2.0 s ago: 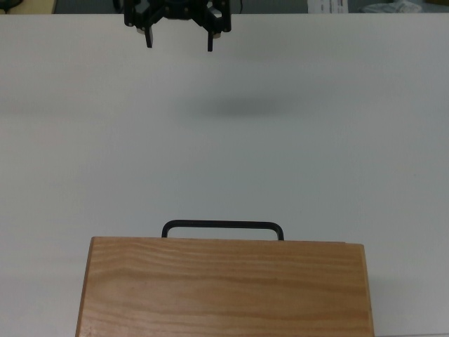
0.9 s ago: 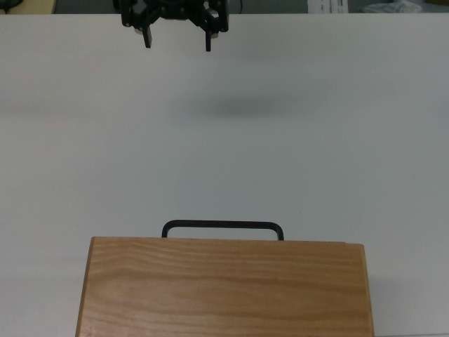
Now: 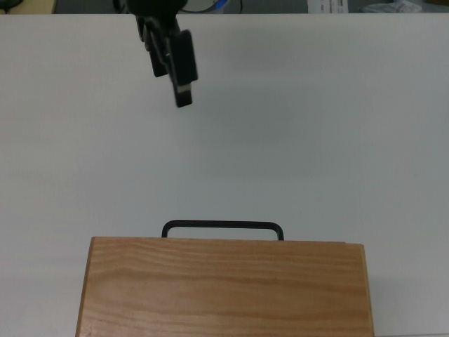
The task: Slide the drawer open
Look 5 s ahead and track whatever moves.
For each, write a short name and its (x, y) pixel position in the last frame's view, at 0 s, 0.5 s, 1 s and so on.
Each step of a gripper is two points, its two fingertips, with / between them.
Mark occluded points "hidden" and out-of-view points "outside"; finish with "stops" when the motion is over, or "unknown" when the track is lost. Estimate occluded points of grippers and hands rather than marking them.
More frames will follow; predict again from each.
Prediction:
wooden drawer with black handle: (224, 322) (224, 322) (224, 322) (224, 322) (224, 322) (224, 320) (224, 317) (225, 287) (226, 244) (226, 213) (226, 195)
gripper: (162, 78)/(182, 106) (181, 121)/(179, 152) (211, 158)/(212, 186) (207, 187)/(206, 215) (199, 213)/(199, 235) (194, 227)/(194, 234) (194, 226)/(194, 232) (196, 196)/(196, 202) (197, 158)/(197, 162) (197, 125)/(197, 129) (197, 111)/(198, 115)

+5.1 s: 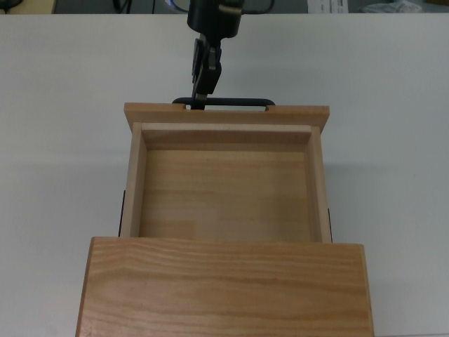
wooden drawer with black handle: (226, 192) (226, 178) (227, 176) (227, 180) stops
gripper: (197, 107)/(198, 111) (197, 95)/(198, 99) (196, 89)/(198, 97) (197, 76)/(205, 95) (199, 65)/(224, 85) (190, 27)/(238, 40) (171, 20)/(224, 25) (163, 18)/(216, 21) (160, 22)/(213, 26) stops

